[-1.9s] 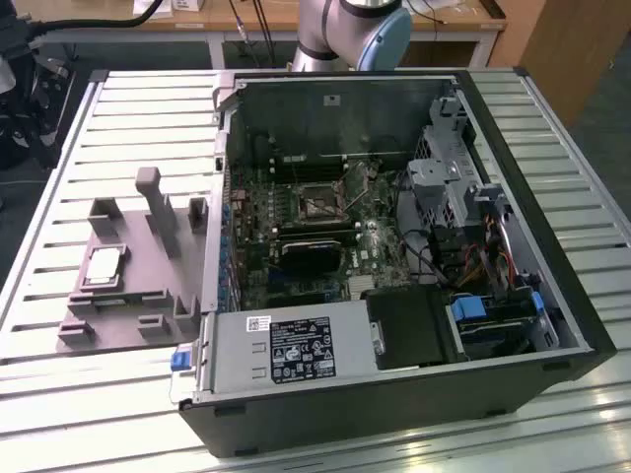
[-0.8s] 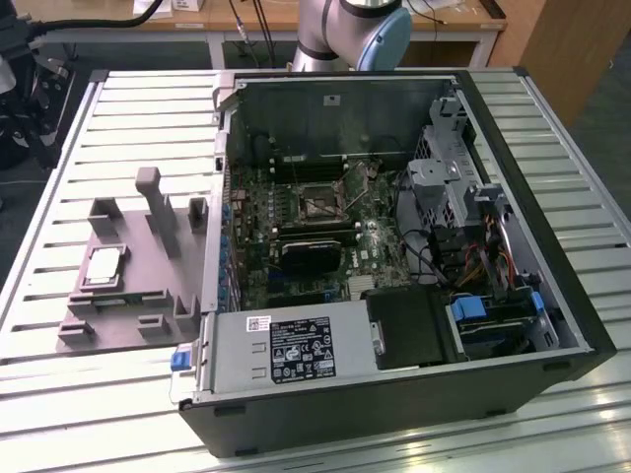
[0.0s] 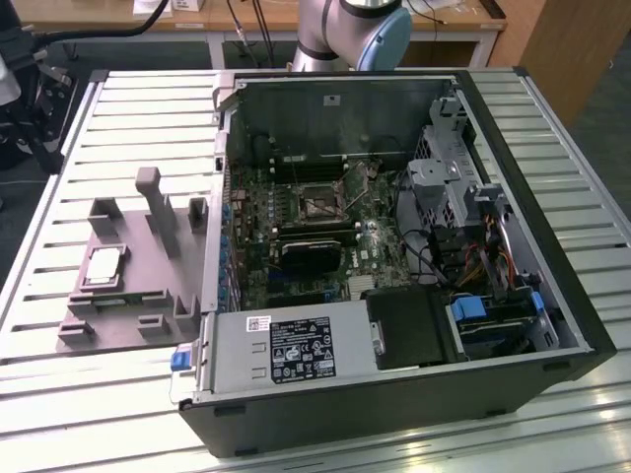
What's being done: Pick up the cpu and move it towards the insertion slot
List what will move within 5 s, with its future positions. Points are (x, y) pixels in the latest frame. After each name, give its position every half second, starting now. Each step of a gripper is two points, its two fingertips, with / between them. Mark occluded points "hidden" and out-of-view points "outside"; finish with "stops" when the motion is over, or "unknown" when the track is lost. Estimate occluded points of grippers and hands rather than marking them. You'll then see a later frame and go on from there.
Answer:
black two-finger gripper: (50, 171)/(57, 170) (54, 179)/(61, 178) (57, 186)/(64, 185) (61, 193)/(68, 192) (64, 200)/(71, 199) (68, 206)/(75, 205) (72, 212)/(79, 211) (76, 219)/(83, 218) (79, 224)/(86, 223) (82, 229)/(89, 228) (85, 235)/(92, 234)

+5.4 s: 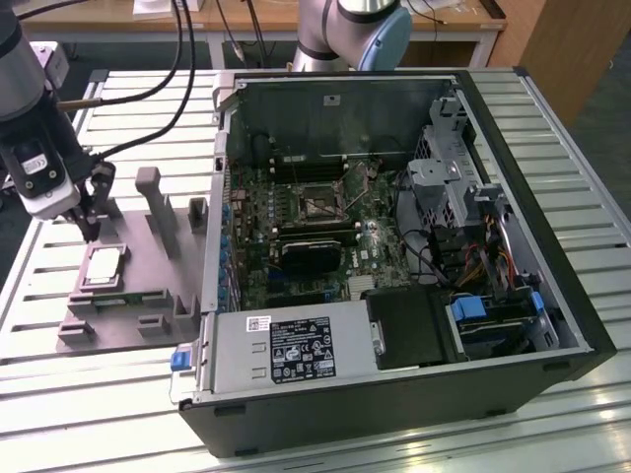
black two-finger gripper: (88, 239)/(95, 238) (88, 245)/(95, 244) (88, 250)/(95, 249) (89, 255)/(96, 254) (90, 259)/(97, 258) (93, 264)/(100, 263) (96, 267)/(103, 266) (96, 269)/(103, 268) (97, 270)/(103, 269) (91, 270)/(108, 268) (85, 271)/(115, 268)

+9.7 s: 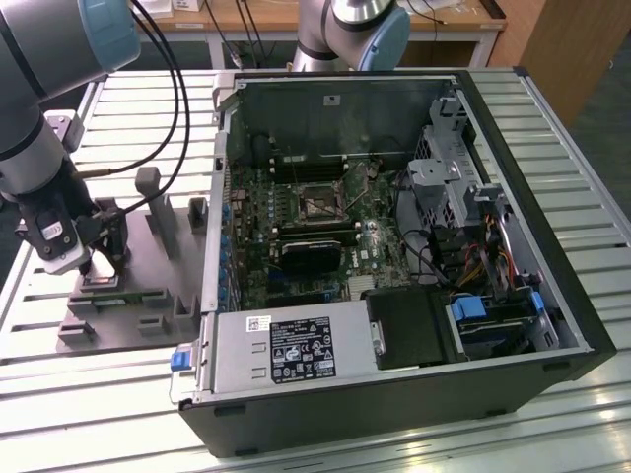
silver CPU chip: (104, 265) (102, 263) (101, 262) (100, 260) (99, 258) (95, 253) (91, 248) (88, 242) (83, 236) (79, 230) (75, 222)
black two-finger gripper: (84, 274)/(120, 269) (82, 271)/(119, 267) (81, 269)/(117, 265) (79, 267)/(116, 262) (78, 264)/(114, 260) (75, 259)/(112, 255) (72, 253)/(108, 250) (68, 247)/(104, 244) (63, 241)/(101, 238) (58, 235)/(97, 232) (54, 228)/(93, 225)

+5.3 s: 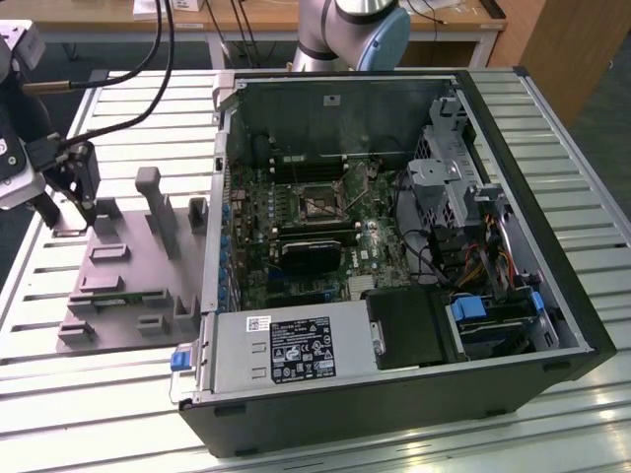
silver CPU chip: (72, 218) (67, 209) (61, 201) (56, 193) (50, 184) (43, 173) (36, 163) (29, 152) (22, 139) (21, 134) (24, 133)
black two-finger gripper: (52, 225)/(91, 221) (47, 216)/(86, 212) (41, 207)/(81, 203) (35, 198)/(76, 195) (30, 189)/(71, 186) (21, 179)/(65, 175) (13, 168)/(58, 165) (5, 158)/(52, 154) (1, 145)/(46, 141) (0, 140)/(45, 136) (0, 139)/(48, 135)

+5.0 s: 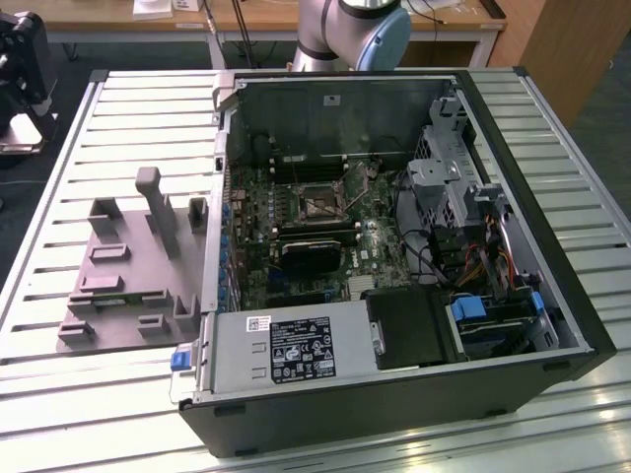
silver CPU chip: (24, 133) (40, 132) (57, 131) (74, 130) (91, 129) (107, 128) (124, 128) (141, 127) (161, 127) (182, 126) (196, 125)
black two-finger gripper: (0, 139)/(48, 135) (17, 138)/(65, 134) (33, 137)/(81, 134) (50, 137)/(97, 134) (66, 136)/(113, 133) (83, 135)/(130, 132) (100, 135)/(147, 132) (117, 134)/(164, 131) (138, 133)/(183, 130) (159, 133)/(204, 130) (174, 132)/(218, 129)

